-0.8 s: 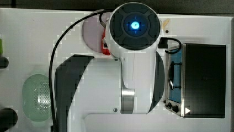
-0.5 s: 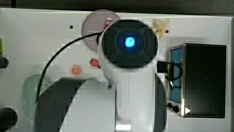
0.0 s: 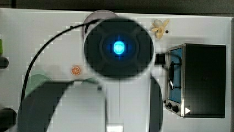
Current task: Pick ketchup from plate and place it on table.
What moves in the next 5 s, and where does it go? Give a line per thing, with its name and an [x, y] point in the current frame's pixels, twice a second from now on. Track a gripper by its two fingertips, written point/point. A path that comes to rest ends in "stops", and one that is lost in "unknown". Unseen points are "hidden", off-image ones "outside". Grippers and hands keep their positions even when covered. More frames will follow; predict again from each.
red ketchup bottle: hidden hidden hidden hidden [106, 35] [105, 34] [107, 27] [116, 42] [126, 58] [136, 73] [128, 71]
gripper: [127, 75]/[106, 56] [123, 59]/[106, 50] [121, 53]/[105, 49] [115, 43]/[99, 42] [113, 45]/[100, 45] [112, 43]/[102, 43] [114, 39]/[103, 39] [127, 43]/[112, 40] [143, 68]/[129, 62] [136, 84]/[125, 80] [131, 83]/[118, 78]

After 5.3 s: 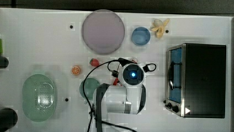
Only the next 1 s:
gripper: [133, 81]/[118, 76] [135, 79]/[119, 69] [135, 69]/[117, 55]

